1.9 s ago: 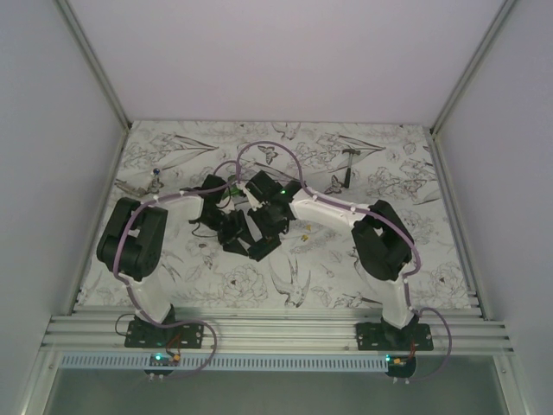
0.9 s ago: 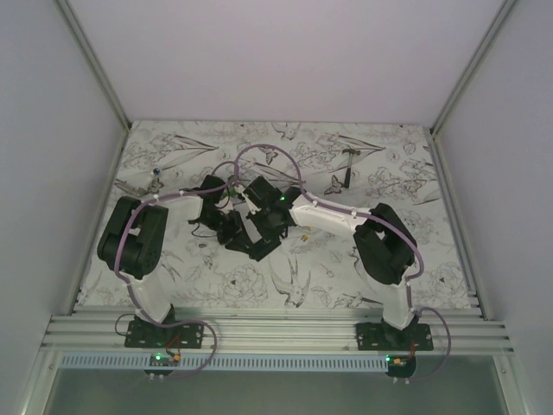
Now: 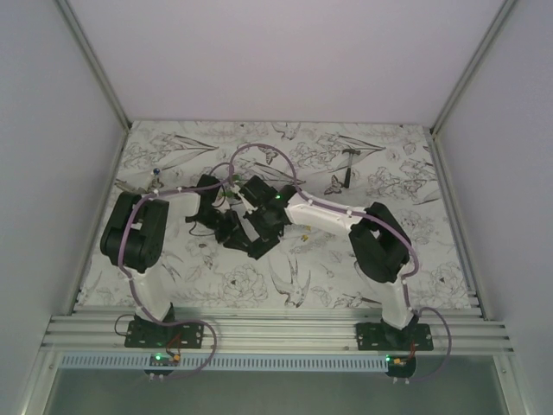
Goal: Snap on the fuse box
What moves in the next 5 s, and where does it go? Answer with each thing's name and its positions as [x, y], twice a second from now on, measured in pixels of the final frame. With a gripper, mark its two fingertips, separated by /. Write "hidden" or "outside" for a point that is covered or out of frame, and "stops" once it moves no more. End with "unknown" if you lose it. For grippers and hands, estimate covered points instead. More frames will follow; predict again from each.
robot's left gripper: [249, 250]/[252, 246] [245, 236]/[251, 232] [235, 232]/[249, 225] [236, 238]/[252, 230] [239, 241]/[254, 235] [243, 237]/[256, 232] [246, 237]/[256, 234] [247, 237]/[256, 234] [248, 236]/[256, 233] [252, 235]/[260, 232] [254, 247]/[261, 244]
robot's right gripper: [267, 241]/[267, 241] [264, 234]/[268, 231] [261, 219]/[268, 216] [267, 233]/[274, 231] [267, 231]/[271, 230] [266, 233]/[269, 232] [265, 232]/[266, 231] [265, 236]/[265, 236] [267, 236]/[267, 236] [272, 237]/[272, 237] [274, 250]/[274, 250]

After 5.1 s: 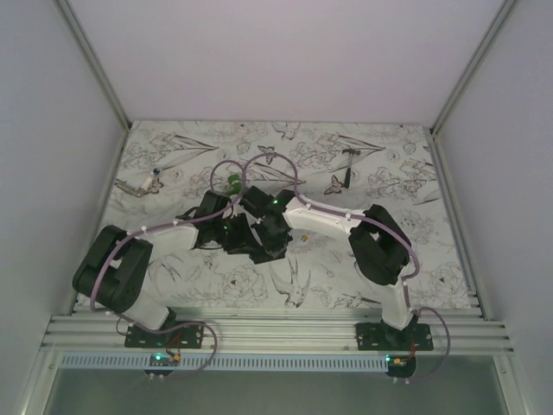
robot's left gripper: [252, 252]/[260, 249] [244, 261]/[256, 256] [248, 254]/[259, 249] [249, 254]/[259, 250] stops
robot's right gripper: [275, 255]/[275, 255] [271, 241]/[274, 240] [268, 243]/[269, 242] [268, 244]/[270, 244] [270, 247]/[270, 247] [272, 248]/[272, 248] [275, 247]/[275, 247] [272, 245]/[274, 244] [273, 244]/[273, 244] [275, 246]/[275, 246] [272, 241]/[272, 241]

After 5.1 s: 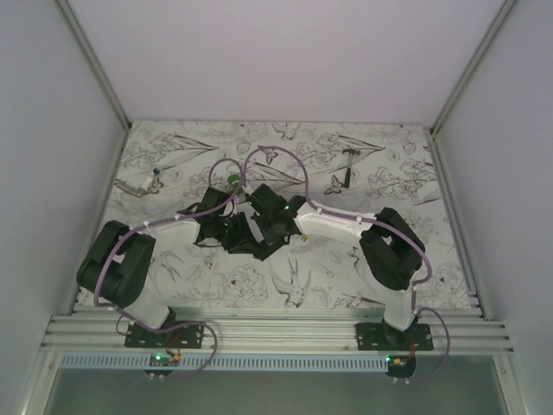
robot's left gripper: [252, 252]/[259, 248] [247, 256]/[256, 252] [240, 259]/[254, 254] [240, 254]/[258, 248] [242, 252]/[259, 247] [239, 251]/[260, 244] stops
robot's right gripper: [273, 241]/[273, 241] [268, 246]/[273, 243] [271, 241]/[283, 234] [283, 241]/[295, 236] [280, 246]/[291, 241] [297, 232]/[313, 227] [298, 232]/[314, 228] [306, 241]/[322, 236] [303, 240]/[315, 236] [303, 240]/[313, 237] [305, 238]/[310, 237]

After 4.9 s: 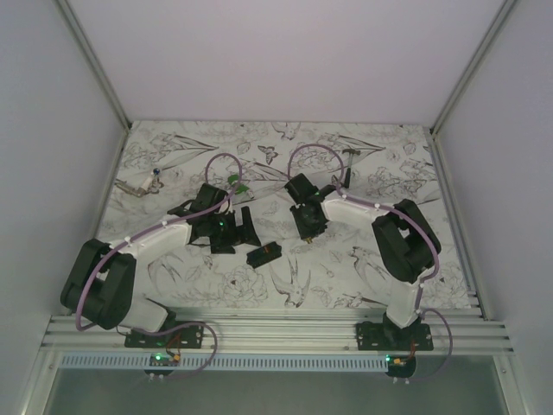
small yellow fuse: [309, 240] [306, 237] [290, 222] [275, 207] hidden hidden [268, 205] [275, 214] [279, 225] [280, 228] [280, 229]
robot's left gripper: [235, 251]/[260, 244] [238, 252]/[262, 245] [253, 229]/[274, 225] [259, 218]/[271, 216] [265, 211]/[274, 211] [270, 211]/[271, 211] [270, 211]/[270, 211] [276, 217]/[276, 217] [278, 231]/[278, 231] [281, 234]/[281, 234] [282, 234]/[282, 235]
robot's right gripper: [304, 239]/[310, 237] [305, 238]/[310, 237] [286, 215]/[291, 215] [275, 203]/[279, 204] [270, 205]/[273, 206] [267, 205]/[271, 206] [268, 201]/[278, 202] [276, 217]/[282, 205] [282, 226]/[283, 214] [281, 231]/[280, 223] [280, 230]/[280, 229]

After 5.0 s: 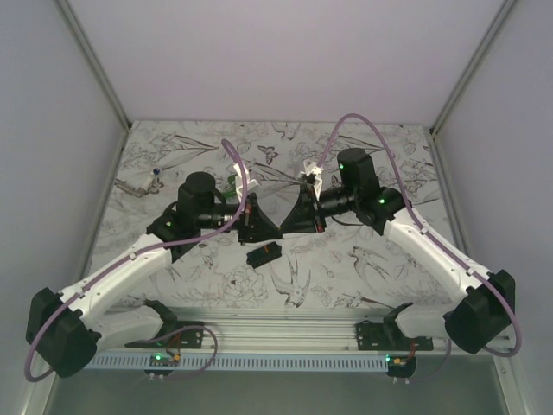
robot's left gripper: [282, 234]/[282, 235] [275, 233]/[277, 235] [246, 245]/[255, 245] [242, 259]/[254, 254] [243, 259]/[255, 253] stops
robot's right gripper: [280, 230]/[280, 229] [281, 221]/[281, 221] [277, 237]/[277, 237] [276, 250]/[276, 250] [269, 243]/[269, 243] stops

